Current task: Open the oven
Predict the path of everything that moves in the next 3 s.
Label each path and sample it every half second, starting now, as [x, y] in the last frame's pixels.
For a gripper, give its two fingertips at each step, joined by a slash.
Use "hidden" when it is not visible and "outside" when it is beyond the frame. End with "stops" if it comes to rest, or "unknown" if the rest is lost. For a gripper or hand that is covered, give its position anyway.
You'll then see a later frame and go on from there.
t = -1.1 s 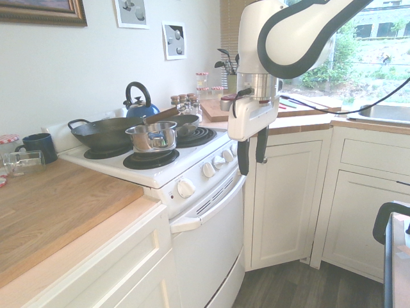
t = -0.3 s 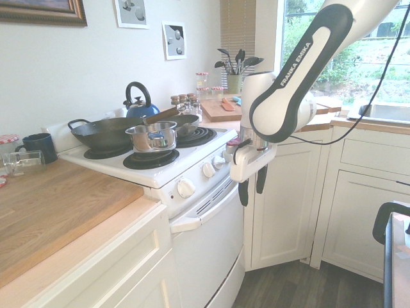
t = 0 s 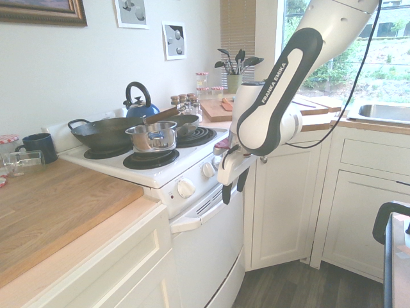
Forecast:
white oven door: [210, 239] [210, 239] [210, 239] [210, 239] [210, 239] [223, 244] [241, 250]
robot gripper: [226, 204]/[240, 191] [208, 206]/[220, 193] [208, 214]/[220, 200] [208, 214]/[220, 200] [208, 213]/[220, 200] [238, 218]/[247, 204] [277, 225]/[284, 210]

